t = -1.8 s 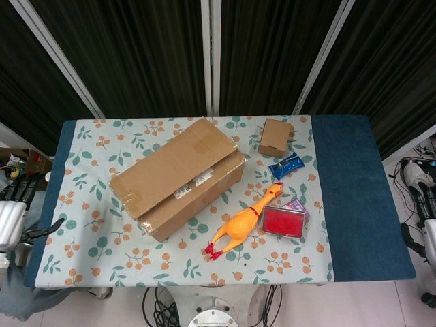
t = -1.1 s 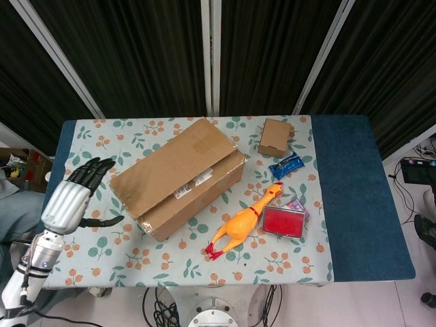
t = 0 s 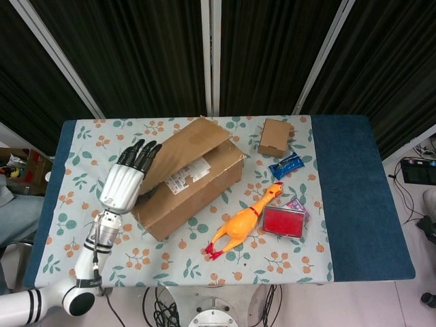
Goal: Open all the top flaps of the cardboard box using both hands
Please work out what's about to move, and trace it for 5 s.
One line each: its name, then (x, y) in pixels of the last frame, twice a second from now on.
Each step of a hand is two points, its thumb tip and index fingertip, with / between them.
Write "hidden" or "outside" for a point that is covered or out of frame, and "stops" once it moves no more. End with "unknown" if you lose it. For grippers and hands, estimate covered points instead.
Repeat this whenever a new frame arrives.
large brown cardboard box: (178, 178) (173, 167) (177, 176) (178, 179) (178, 179) (178, 179) (178, 179) (179, 179) (180, 180) (185, 188) (189, 193)
left robot hand: (157, 188)/(161, 145) (107, 142)/(103, 104) (99, 172)/(82, 125) (58, 222)/(34, 174) (47, 234)/(22, 186) (45, 236)/(19, 189) (43, 236)/(17, 188) (50, 234)/(27, 185) (59, 231)/(37, 182) (63, 231)/(42, 182) (63, 230)/(42, 182)
right robot hand: (417, 223)/(435, 193) (420, 217)/(434, 190) (368, 188)/(359, 155) (251, 159)/(229, 137) (195, 166)/(176, 148) (166, 178)/(152, 162) (168, 178)/(154, 161) (174, 177)/(157, 158) (203, 177)/(191, 180) (217, 188)/(199, 181) (213, 190)/(194, 176)

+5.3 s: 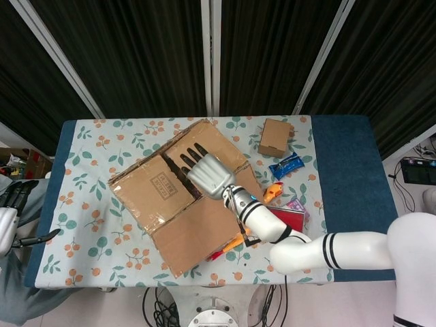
large brown cardboard box: (189, 193) (189, 193) (190, 191) (193, 189) (193, 188) (194, 185) (198, 181) (198, 185) stops
left robot hand: (60, 230)/(38, 182) (57, 229)/(34, 181) (54, 229)/(31, 180) (56, 228)/(33, 180) (61, 227)/(39, 179) (69, 226)/(48, 177) (75, 224)/(56, 175) (96, 216)/(83, 167) (159, 197)/(169, 153) (179, 198)/(190, 166) (186, 194)/(188, 173)
right robot hand: (193, 184)/(181, 168) (188, 187)/(176, 172) (188, 187)/(175, 170) (196, 176)/(183, 159) (210, 158)/(200, 139) (237, 141)/(230, 124) (275, 128)/(266, 109) (312, 146)/(300, 117) (400, 192)/(409, 165) (421, 219)/(428, 184) (422, 218)/(421, 183)

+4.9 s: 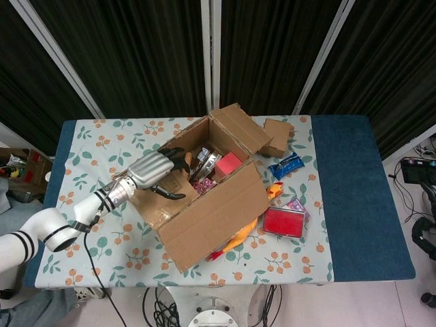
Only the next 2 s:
large brown cardboard box: (198, 185) (196, 186) (194, 188) (188, 190) (190, 190)
left robot hand: (185, 196)/(189, 172) (187, 190)/(185, 177) (175, 178)/(170, 167) (119, 179)/(115, 170) (74, 202)/(63, 178)
right robot hand: (422, 218)/(421, 183) (423, 217)/(423, 181) (421, 214)/(417, 177) (405, 212)/(394, 175) (404, 217)/(398, 182)

